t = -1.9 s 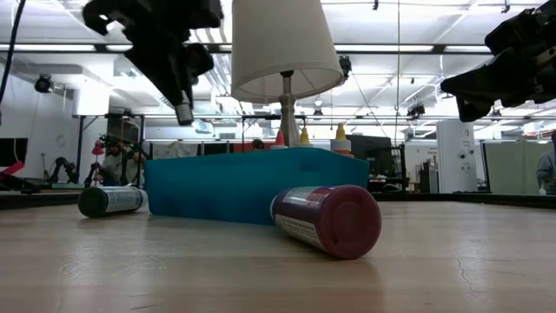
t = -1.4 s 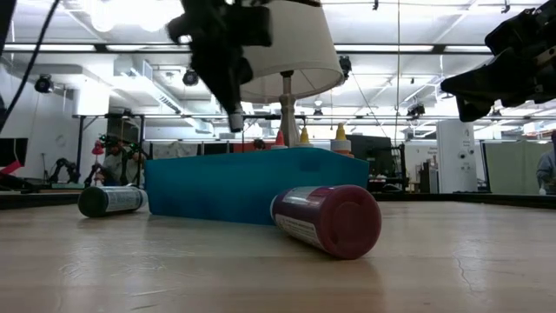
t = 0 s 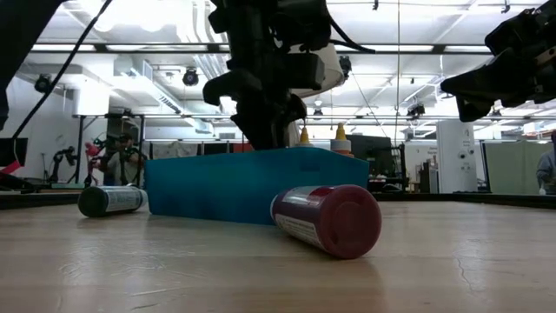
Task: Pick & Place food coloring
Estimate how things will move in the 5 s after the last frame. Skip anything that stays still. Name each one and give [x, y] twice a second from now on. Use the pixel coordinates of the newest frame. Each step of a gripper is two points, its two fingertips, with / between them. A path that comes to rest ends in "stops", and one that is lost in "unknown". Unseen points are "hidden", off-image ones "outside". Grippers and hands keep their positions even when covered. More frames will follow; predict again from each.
robot's left gripper: [278, 163]/[276, 164] [279, 167]/[276, 168] [281, 180]/[277, 181] [278, 185]/[273, 187] [276, 183]/[272, 185] [286, 167]/[282, 168] [281, 168]/[276, 169] [280, 171]/[275, 172] [275, 185]/[269, 186] stops

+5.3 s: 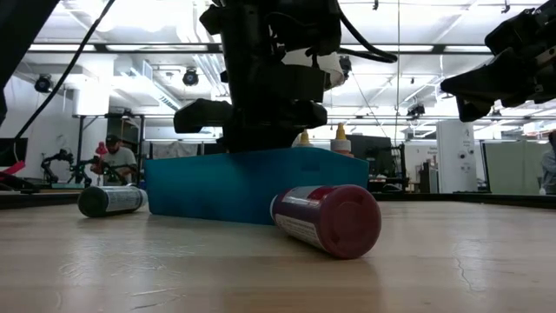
robot's left gripper: [278, 188]/[270, 191] [278, 188]/[269, 191] [277, 187]/[268, 191] [281, 175]/[272, 177] [277, 136]/[269, 138] [240, 80]/[234, 78] [194, 71]/[191, 68] [169, 106]/[170, 102] [164, 104]/[170, 100] [154, 112]/[174, 102] [142, 137]/[163, 131]

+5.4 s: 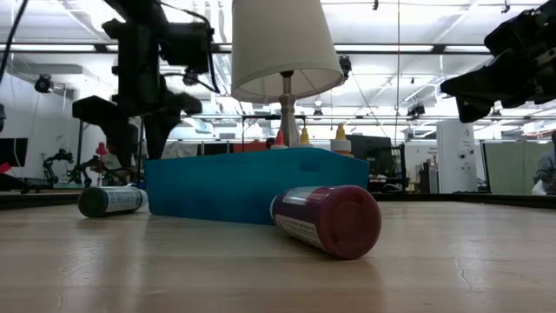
green food coloring bottle: [114, 201] [112, 201] [110, 201] [109, 201] [103, 202] [98, 202] [93, 202] [86, 202] [81, 200] [94, 194] [133, 149]
robot's left gripper: [136, 163]/[158, 161] [131, 182]/[154, 182] [128, 194]/[152, 194] [125, 195]/[149, 194] [120, 196]/[145, 196] [116, 200]/[141, 200] [107, 203]/[133, 203] [114, 200]/[128, 200] [109, 200]/[125, 200] [123, 191]/[134, 190] [130, 141]/[140, 139]

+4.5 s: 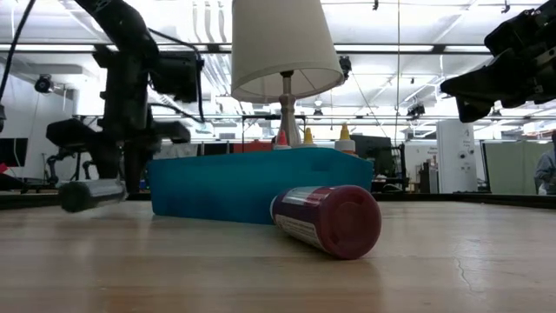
green food coloring bottle: [94, 194] [133, 149] [177, 122] [213, 119] [228, 106] [230, 97] [226, 92] [219, 104] [220, 121] [227, 139] [235, 154]
robot's left gripper: [123, 191]/[134, 190] [130, 141]/[140, 139] [188, 113]/[196, 107] [228, 105]/[234, 99] [241, 86]/[245, 79] [240, 73]/[245, 68] [236, 65]/[241, 60] [229, 72]/[234, 67] [221, 87]/[227, 84] [235, 102]/[241, 100] [239, 121]/[246, 120]

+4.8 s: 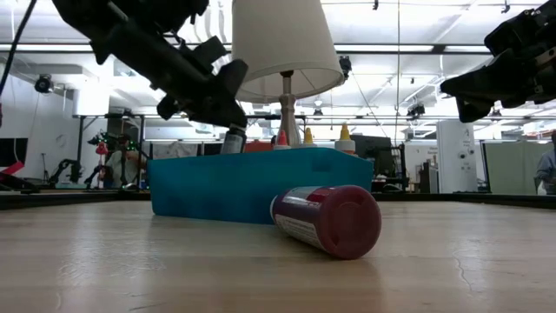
green food coloring bottle: [232, 152] [239, 156] [252, 163] [256, 169] stops
robot's left gripper: [239, 118]/[245, 117] [242, 118]/[249, 117] [252, 127]/[259, 125] [256, 135]/[263, 134] [257, 136]/[264, 135] [256, 138]/[264, 136] [255, 138]/[266, 136] [256, 137]/[266, 136] [256, 127]/[267, 126] [253, 120]/[263, 119] [236, 93]/[245, 90]

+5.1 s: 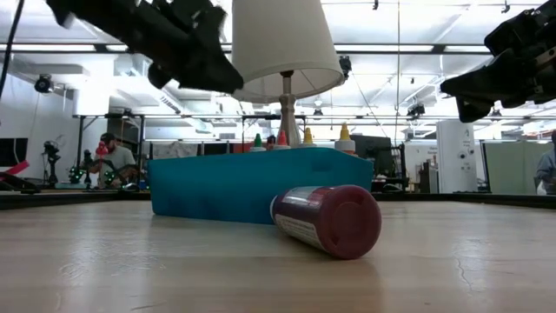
robot's left gripper: [234, 83]/[242, 80] [232, 44]/[231, 28] [227, 20]/outside [276, 2]/outside [286, 4]/outside outside outside outside outside outside outside

